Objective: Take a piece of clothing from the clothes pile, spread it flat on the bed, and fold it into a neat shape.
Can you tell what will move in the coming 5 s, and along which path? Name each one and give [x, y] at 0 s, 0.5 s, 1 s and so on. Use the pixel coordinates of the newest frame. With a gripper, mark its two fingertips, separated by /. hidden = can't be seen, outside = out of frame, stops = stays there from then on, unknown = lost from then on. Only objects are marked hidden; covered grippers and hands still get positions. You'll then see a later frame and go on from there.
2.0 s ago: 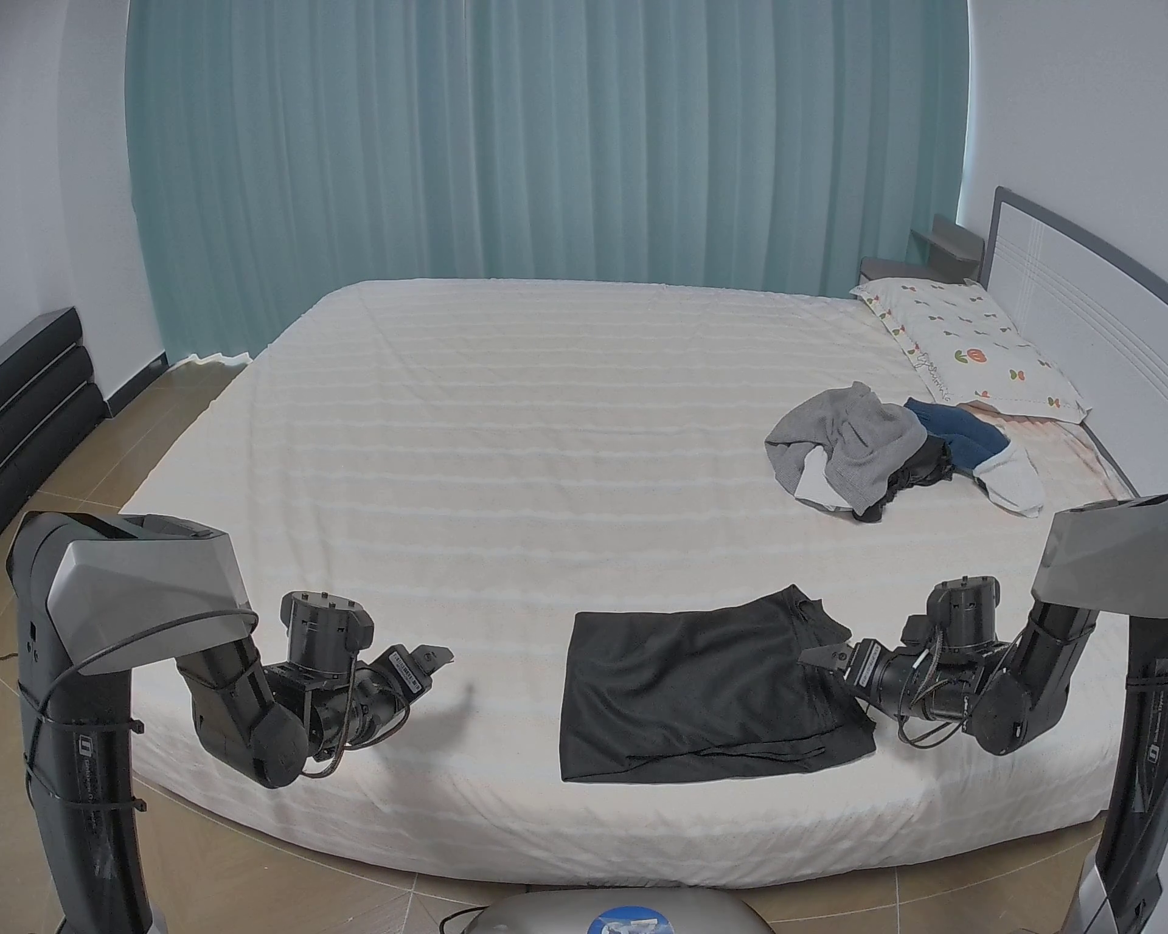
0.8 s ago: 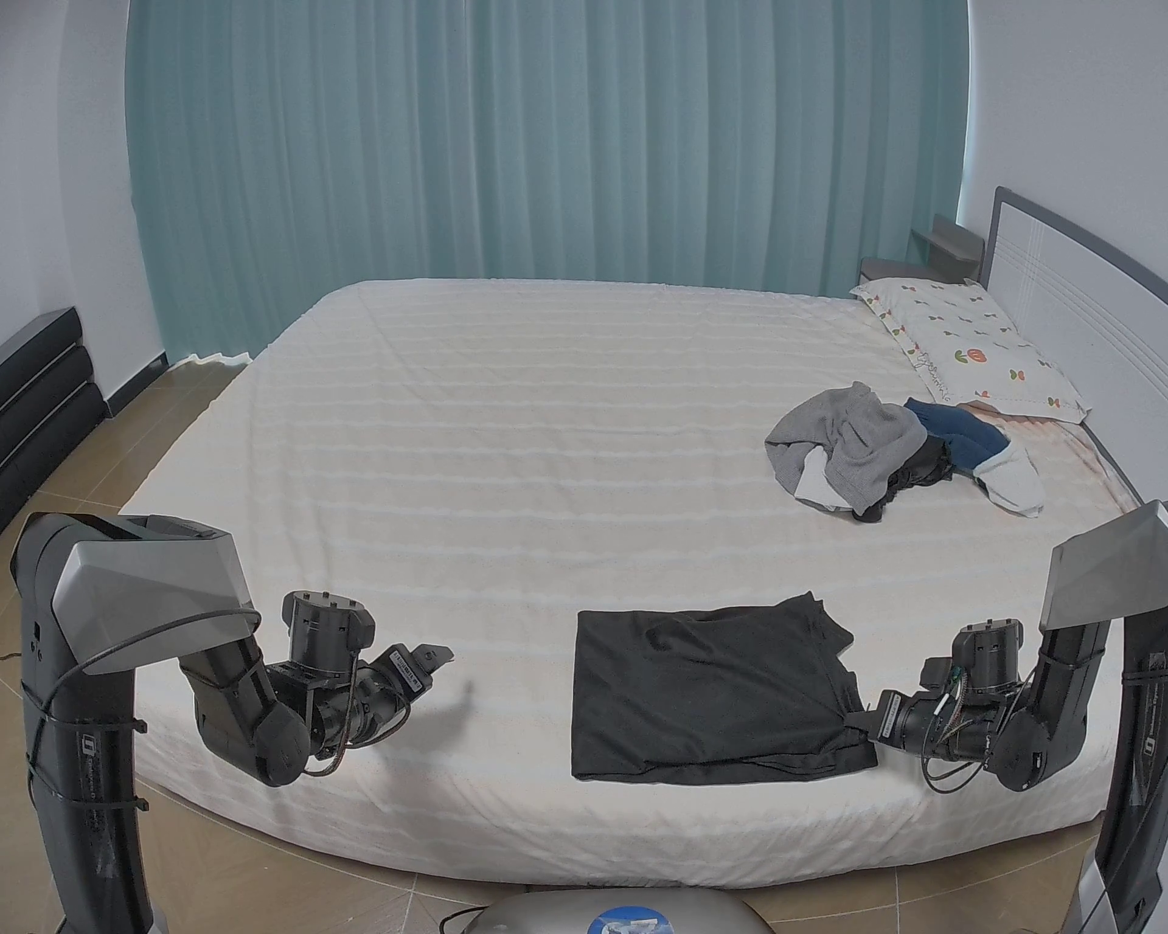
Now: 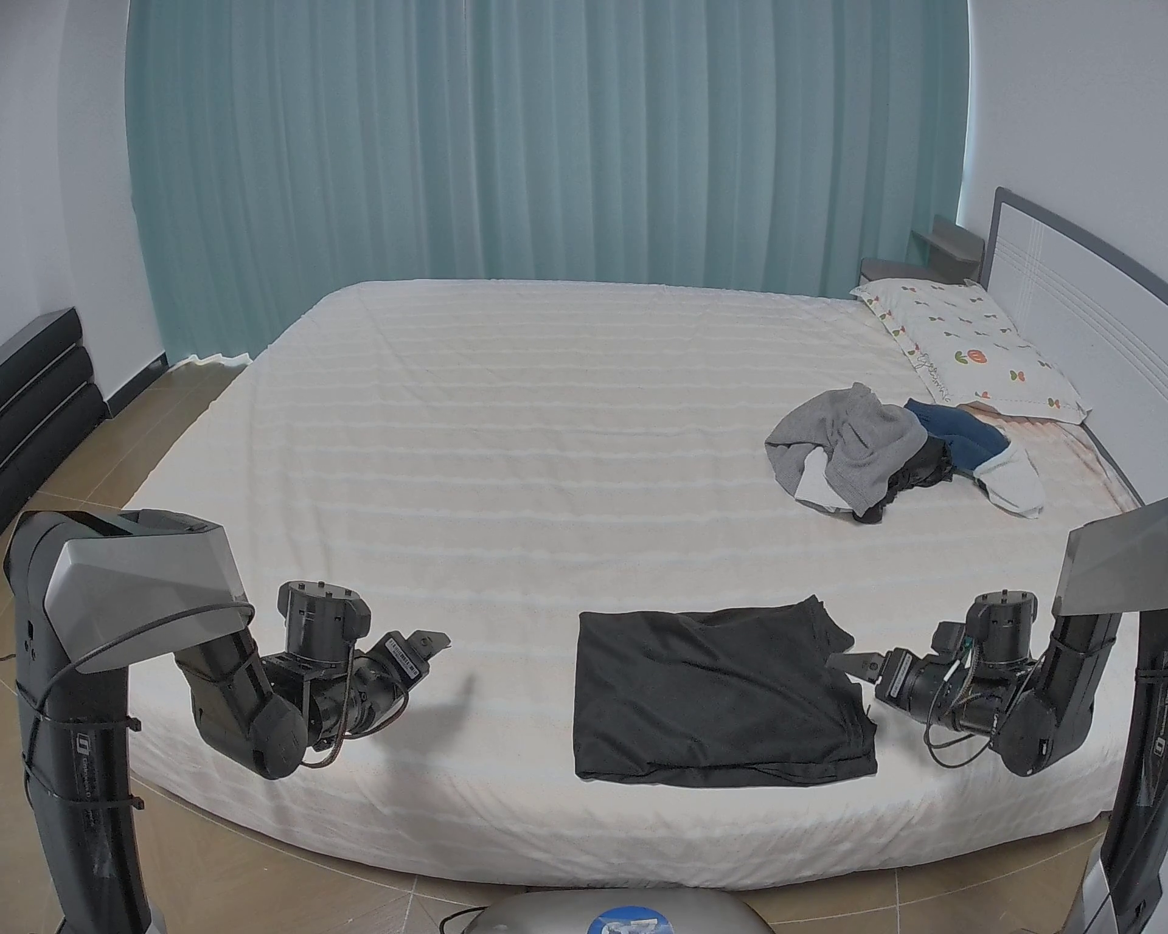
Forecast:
black folded shorts: [721, 697] [722, 717] [723, 721] [723, 721] [724, 720] stops
robot's right gripper: [833, 641]/[878, 670] [781, 590]/[829, 620] [782, 589]/[830, 618] [796, 605]/[821, 620] [834, 610]/[836, 611] [851, 605]/[853, 606] [859, 603]/[861, 605] [852, 600]/[865, 610] [845, 633]/[887, 667] [846, 706]/[889, 733] [882, 757]/[885, 757]

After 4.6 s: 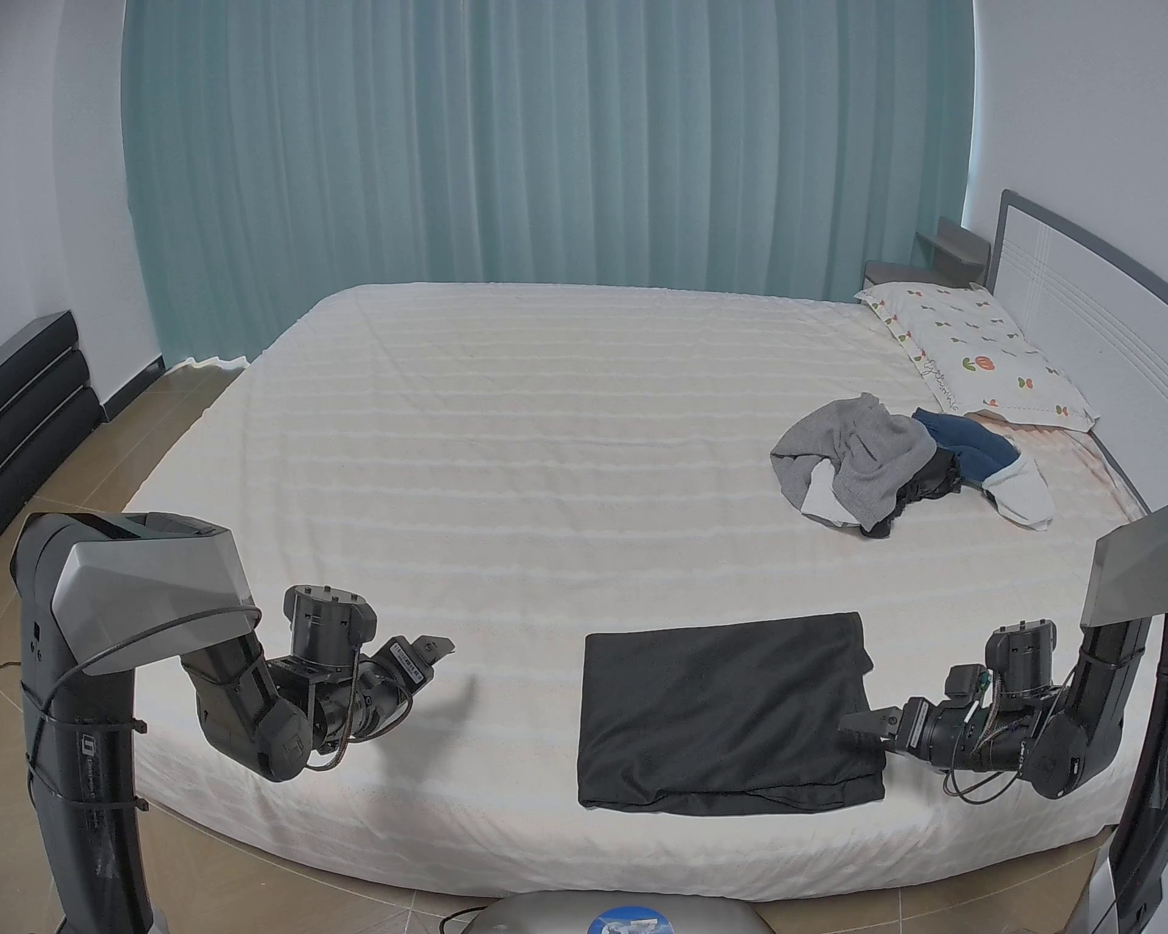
robot's left gripper: [394, 697]/[449, 648] [394, 697]/[449, 648] [393, 697]/[449, 648] [394, 697]/[449, 648] [394, 697]/[449, 648] [395, 697]/[451, 648] [395, 697]/[450, 648] [395, 698]/[451, 649] [411, 707]/[469, 659] [436, 724]/[499, 680] [448, 724]/[513, 680]
robot's right gripper: [848, 724]/[882, 740] [888, 757]/[891, 758] [892, 763]/[906, 765] [861, 666]/[908, 685] [827, 605]/[868, 634] [850, 609]/[852, 611] [864, 610]/[866, 612] [848, 593]/[884, 632] [879, 617]/[908, 667] [888, 634]/[912, 689] [886, 640]/[910, 695]

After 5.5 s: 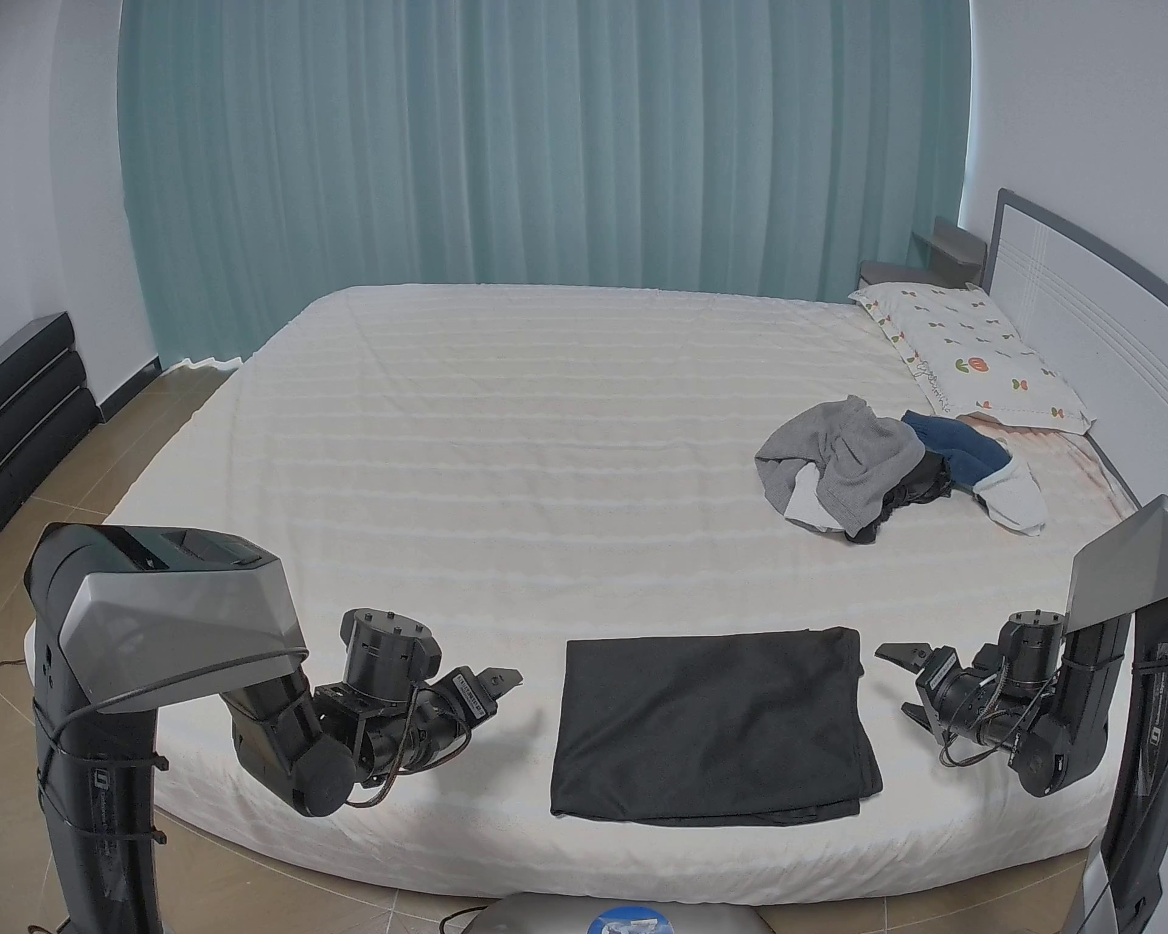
black folded shorts: [712, 728] [688, 731] [664, 739] [664, 739] [664, 739] [661, 739] [658, 738] [658, 738] [650, 741] [644, 744] [640, 749]
robot's left gripper: [451, 723]/[516, 680] [455, 724]/[520, 681] [473, 723]/[545, 690] [492, 718]/[568, 692] [512, 720]/[558, 702] [520, 716]/[525, 714] [516, 711]/[521, 708] [504, 712]/[509, 709] [497, 715]/[502, 712] stops

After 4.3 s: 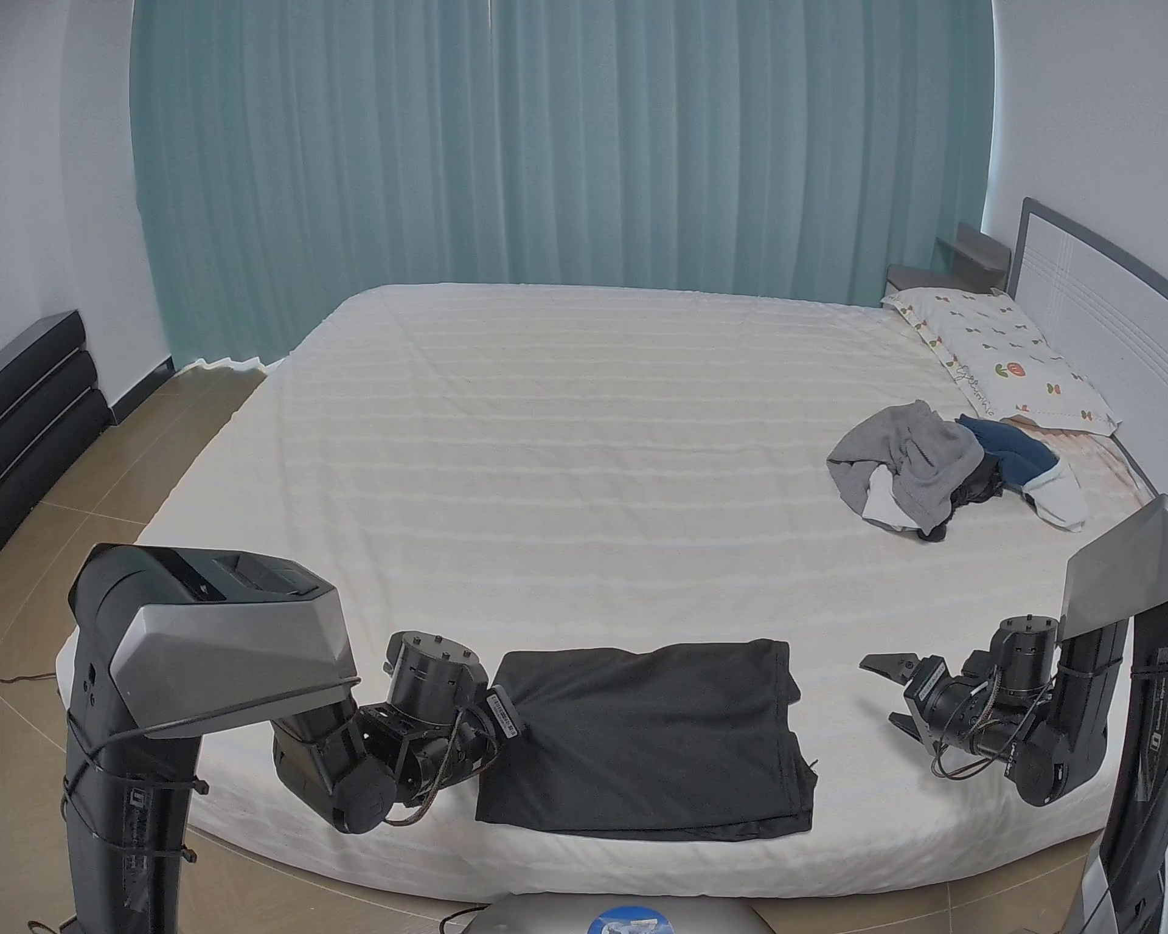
robot's left gripper: [493, 713]/[498, 710] [487, 711]/[492, 708] [466, 732]/[524, 704] [443, 705]/[511, 662] [417, 647]/[485, 593] [376, 565]/[448, 500] [216, 514]/[295, 455] [67, 541]/[141, 503] outside/[13, 647] outside/[9, 730] [7, 747]/[81, 775]
robot's right gripper: [867, 655]/[894, 709] [866, 657]/[893, 711] [864, 658]/[891, 711] [871, 647]/[898, 700] [897, 627]/[929, 677] [947, 595]/[991, 632] [1013, 566]/[1062, 589] [1069, 670]/[1118, 667] [1114, 779]/[1166, 745] [1146, 756]/outside [1113, 769]/outside

